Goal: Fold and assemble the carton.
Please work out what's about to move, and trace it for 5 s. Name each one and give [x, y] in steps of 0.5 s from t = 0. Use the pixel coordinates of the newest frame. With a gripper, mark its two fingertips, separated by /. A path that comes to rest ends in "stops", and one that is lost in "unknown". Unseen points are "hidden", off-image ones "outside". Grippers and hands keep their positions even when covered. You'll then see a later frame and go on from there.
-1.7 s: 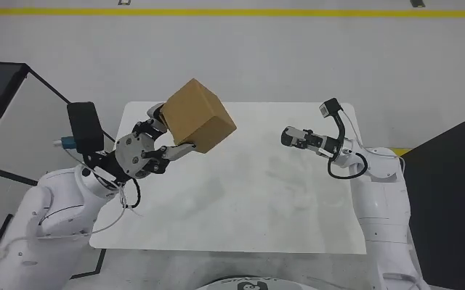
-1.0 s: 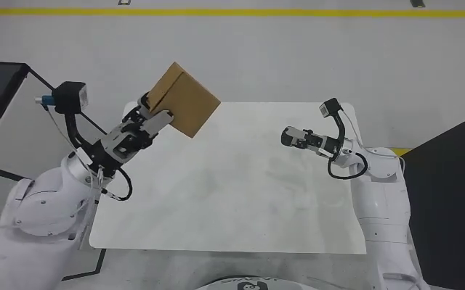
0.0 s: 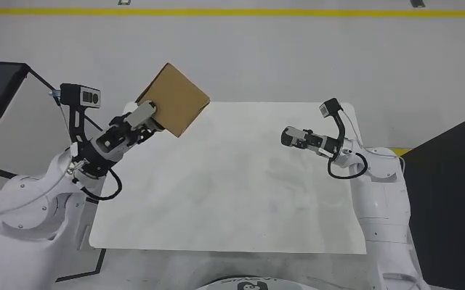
brown cardboard carton: [173, 99] [177, 99] [177, 100] [172, 97] [170, 98] [174, 104] [173, 110] [173, 113] [168, 113] [161, 105] [169, 103]
robot's left gripper: [167, 108]/[156, 105] [161, 98]/[166, 113] [152, 90]/[165, 117] [157, 97]/[157, 104] [167, 106]/[154, 103] [167, 111]/[150, 102] [173, 128]/[148, 106] [176, 132]/[148, 105] [174, 135]/[144, 101] [169, 130]/[139, 96] [171, 121]/[144, 95]

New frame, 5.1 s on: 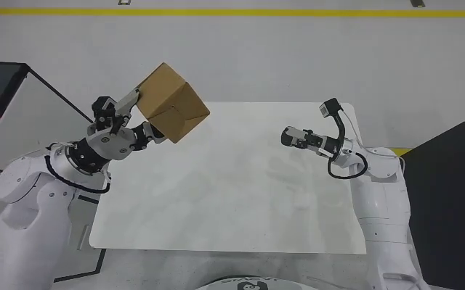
brown cardboard carton: [171, 102] [172, 104] [172, 104] [183, 115] [195, 126] [188, 126] [189, 123] [190, 121] [190, 125] stops
robot's left gripper: [171, 121]/[144, 95] [172, 121]/[153, 108] [168, 114]/[144, 110] [188, 119]/[189, 129] [180, 118]/[184, 136] [171, 115]/[178, 141] [171, 109]/[183, 145] [175, 107]/[188, 143] [176, 105]/[188, 141] [177, 121]/[184, 149] [176, 119]/[183, 142]

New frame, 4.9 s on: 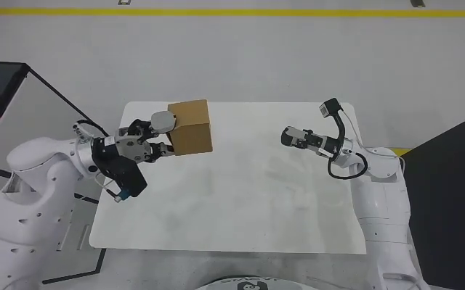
brown cardboard carton: [190, 128] [183, 125] [180, 124] [178, 123] [178, 126] [181, 136] [176, 133] [177, 131] [179, 133] [173, 132] [171, 131]
robot's left gripper: [177, 119]/[185, 146] [168, 123]/[177, 135] [167, 123]/[178, 134] [168, 136]/[171, 121] [169, 147]/[172, 124] [170, 162]/[169, 127] [169, 162]/[167, 123] [169, 163]/[170, 120] [170, 165]/[168, 121] [168, 167]/[166, 122] [165, 165]/[164, 120]

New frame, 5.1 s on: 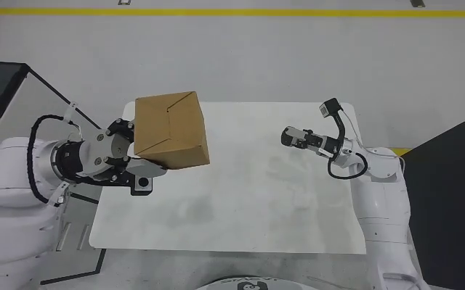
brown cardboard carton: [171, 130] [163, 102] [169, 109] [174, 117] [177, 125] [165, 136] [142, 137] [155, 138] [171, 130] [172, 124] [173, 118]
robot's left gripper: [165, 165]/[164, 120] [156, 125]/[160, 106] [158, 114]/[168, 115] [152, 103]/[170, 117] [156, 117]/[179, 144] [137, 130]/[166, 163] [116, 129]/[148, 165] [128, 128]/[158, 162] [149, 120]/[172, 151] [147, 105]/[168, 138] [151, 103]/[167, 122]

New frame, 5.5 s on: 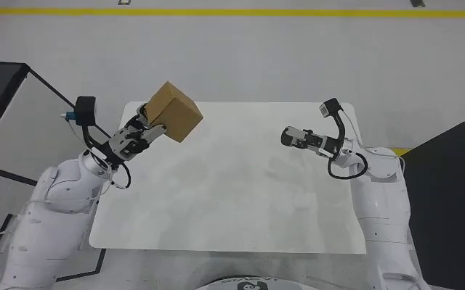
brown cardboard carton: [174, 112] [168, 114] [163, 116] [155, 120] [151, 125] [179, 139] [190, 147] [206, 143] [216, 153] [220, 152] [224, 160]
robot's left gripper: [160, 109]/[165, 125] [165, 109]/[166, 122] [162, 118]/[145, 120] [155, 125]/[134, 124] [150, 124]/[132, 131] [167, 131]/[167, 154] [177, 136]/[182, 161] [194, 131]/[200, 156] [205, 142]/[211, 164] [209, 142]/[215, 163] [220, 144]/[224, 166]

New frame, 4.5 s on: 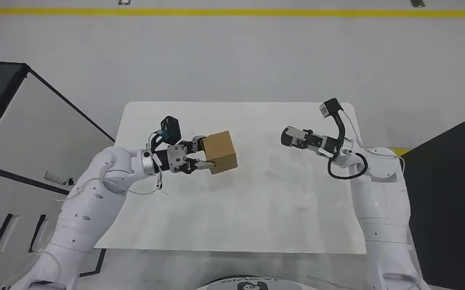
brown cardboard carton: [220, 152] [224, 160] [227, 167] [231, 175] stops
robot's left gripper: [209, 142]/[215, 163] [220, 144]/[224, 166] [222, 156]/[224, 178] [224, 163]/[224, 185] [225, 161]/[226, 182] [225, 160]/[228, 180] [226, 161]/[229, 181] [223, 160]/[228, 187] [212, 152]/[220, 186] [194, 144]/[202, 179] [160, 135]/[172, 177]

